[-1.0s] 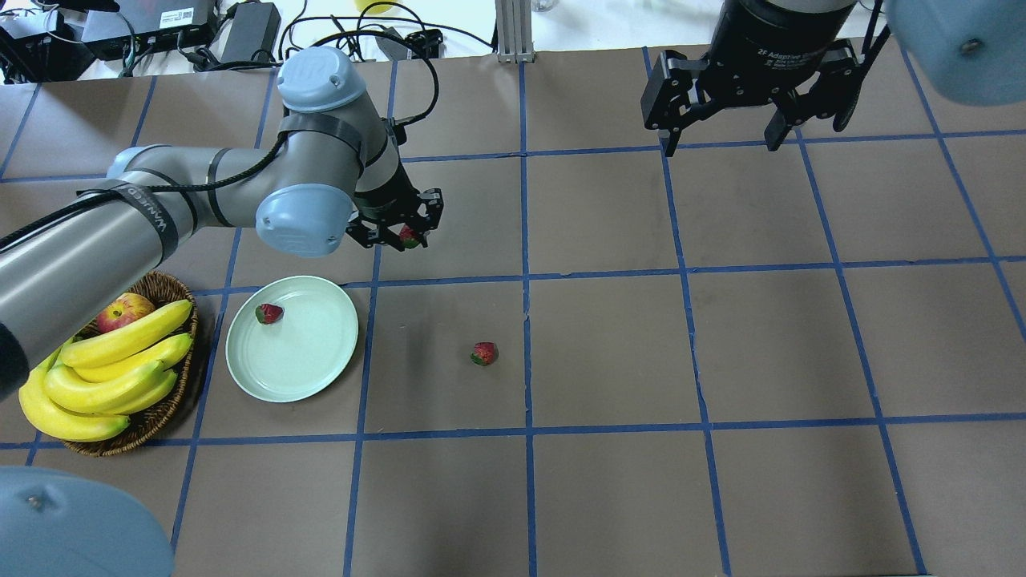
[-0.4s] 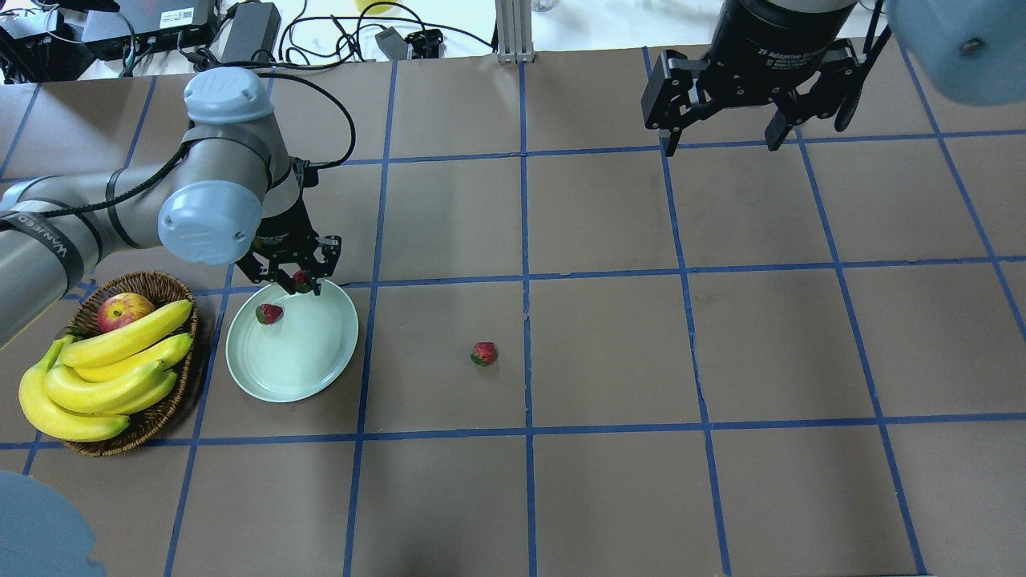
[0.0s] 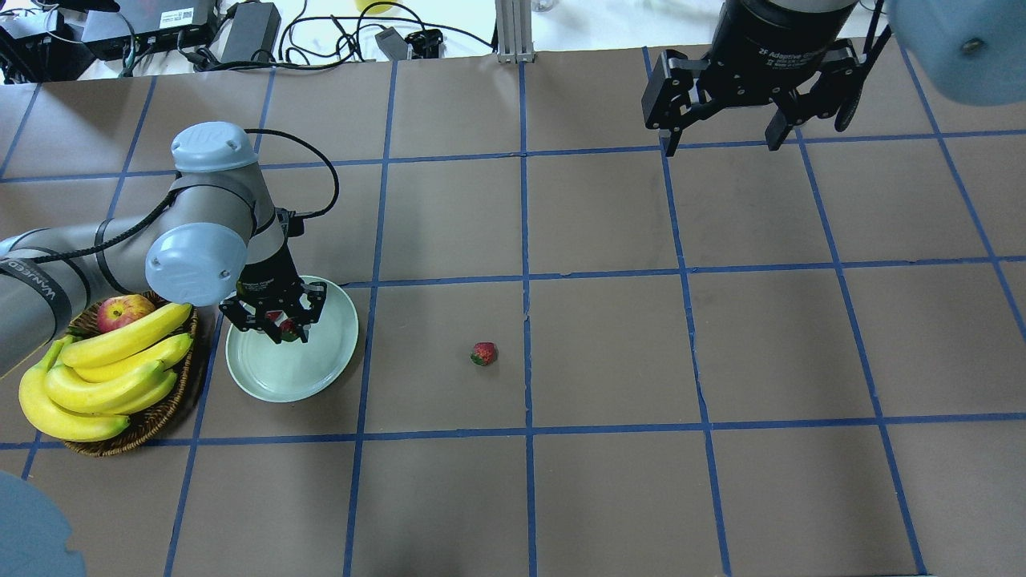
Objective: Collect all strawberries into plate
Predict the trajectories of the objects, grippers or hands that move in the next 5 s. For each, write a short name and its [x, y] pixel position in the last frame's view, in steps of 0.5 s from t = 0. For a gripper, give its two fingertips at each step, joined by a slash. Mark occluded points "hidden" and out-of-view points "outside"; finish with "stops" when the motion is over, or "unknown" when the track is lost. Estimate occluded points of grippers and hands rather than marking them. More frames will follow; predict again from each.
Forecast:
red strawberry: [484, 353] [484, 353] [484, 353] [484, 353] [484, 353] [484, 353] [484, 350] [479, 336] [404, 328] [330, 321] [288, 338]
robot's left gripper: [281, 340]/[303, 338] [265, 314]/[314, 309] [325, 275]/[385, 269] [424, 301]/[482, 301] [446, 331]/[501, 335] [456, 336]/[509, 342] [464, 348]/[504, 353] [475, 335]/[495, 338] [411, 278]/[432, 279] [304, 299]/[323, 302] [283, 314]/[306, 318]

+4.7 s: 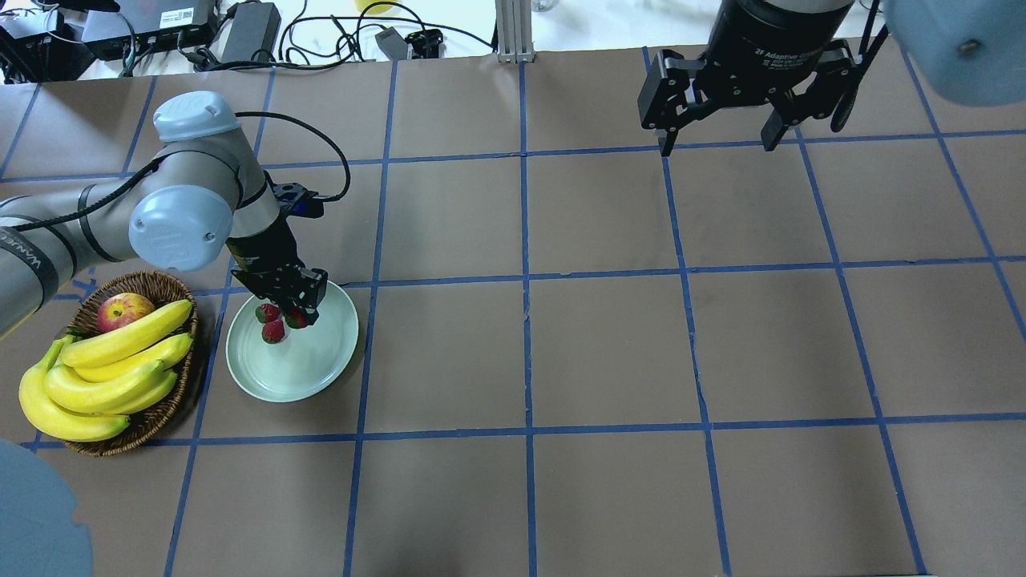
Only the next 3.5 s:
red strawberry: [297, 317] [282, 355] [272, 368] stops
robot's left gripper: [293, 317]/[312, 320] [266, 295]/[307, 301] [229, 237]/[291, 241] [147, 168]/[227, 167] [143, 160]/[231, 154] [183, 161]/[271, 165] [187, 195]/[276, 201] [185, 207]/[272, 213]

